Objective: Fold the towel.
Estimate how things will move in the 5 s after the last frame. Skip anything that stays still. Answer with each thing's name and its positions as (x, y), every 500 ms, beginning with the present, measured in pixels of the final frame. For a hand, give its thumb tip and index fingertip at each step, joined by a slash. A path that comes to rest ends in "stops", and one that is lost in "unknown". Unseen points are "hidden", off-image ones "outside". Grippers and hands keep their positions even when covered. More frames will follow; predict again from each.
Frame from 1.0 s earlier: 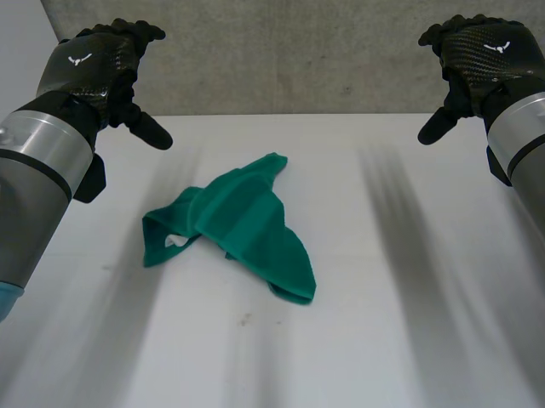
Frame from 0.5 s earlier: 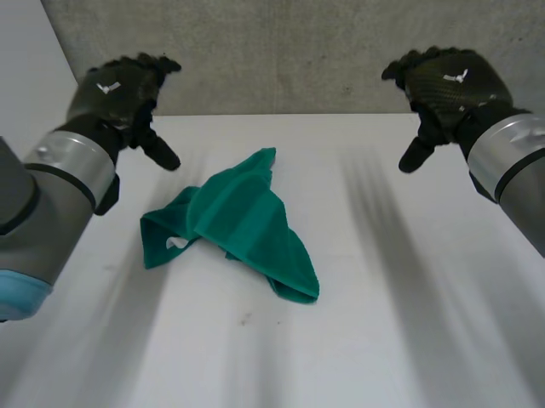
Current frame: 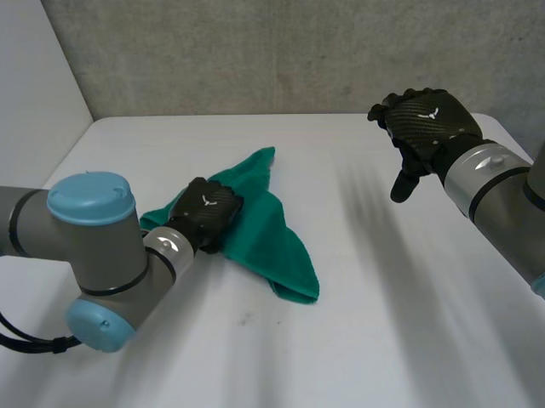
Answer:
green towel: (239, 224) (239, 224) (234, 221) (217, 194) (195, 170) (187, 163) (211, 152) (265, 129) (290, 45) (297, 154) (304, 189)
left robot hand: (220, 247)/(241, 201) (214, 169)/(232, 104) (228, 177)/(239, 137) (205, 102)/(211, 75) (181, 36)/(184, 13) (154, 17)/(158, 1) (132, 8)/(134, 0) (137, 11)/(140, 0) (123, 11)/(126, 0) (152, 150)/(156, 133) (152, 192)/(155, 173)
right robot hand: (396, 198)/(370, 117) (389, 207)/(373, 131) (386, 226)/(368, 156) (322, 256)/(313, 190) (234, 284)/(236, 216) (232, 261)/(234, 208) (308, 169)/(304, 149) (380, 82)/(376, 64) (432, 26)/(426, 9) (405, 184)/(400, 161) (439, 236)/(437, 215)

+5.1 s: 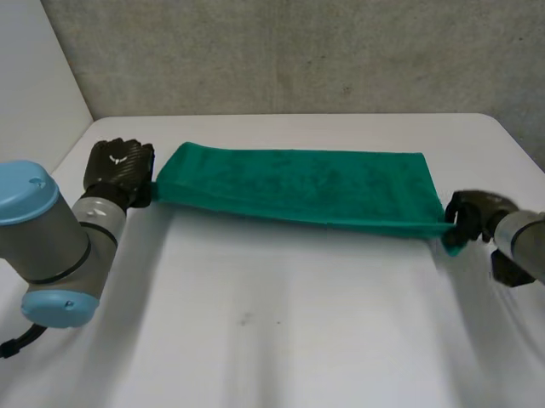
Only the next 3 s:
green towel: (305, 189) (296, 110) (287, 31) (286, 118) (303, 229) (308, 242) (310, 232)
left robot hand: (150, 194)/(152, 174) outside outside (131, 148)/(138, 125) (135, 257)/(151, 232) (148, 228)/(165, 192) (162, 166)/(179, 115)
right robot hand: (449, 239)/(448, 218) outside outside (475, 145)/(467, 121) (507, 251)/(486, 227) (493, 242)/(475, 204) (467, 205)/(457, 150)

